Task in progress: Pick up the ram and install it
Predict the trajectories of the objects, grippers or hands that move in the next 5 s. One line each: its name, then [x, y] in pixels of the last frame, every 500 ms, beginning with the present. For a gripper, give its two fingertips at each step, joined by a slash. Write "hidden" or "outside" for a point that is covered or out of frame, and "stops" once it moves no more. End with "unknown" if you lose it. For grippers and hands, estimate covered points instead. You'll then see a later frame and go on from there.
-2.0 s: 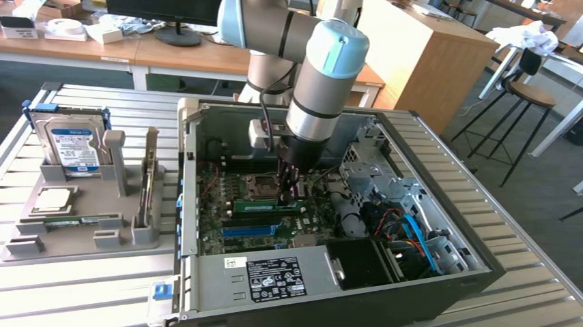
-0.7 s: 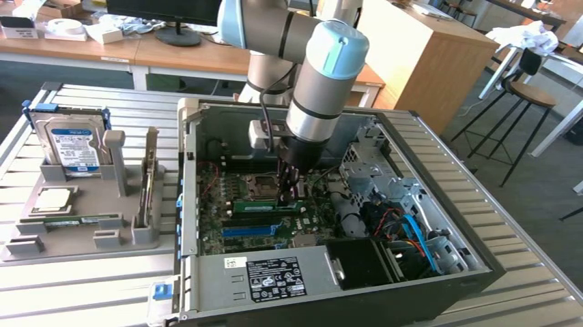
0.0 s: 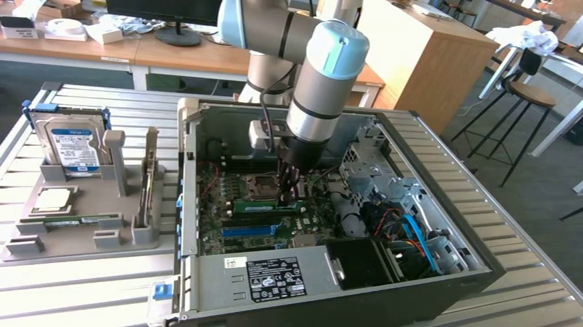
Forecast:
gripper: [281, 206]/[281, 206] [281, 206]/[281, 206] [280, 206]/[281, 207] [280, 206]/[281, 207] [280, 207]/[281, 207] [280, 206]/[281, 207] [280, 204]/[281, 210] [280, 204]/[281, 210] [280, 202]/[282, 208] [281, 198]/[283, 204] [283, 194]/[284, 200]

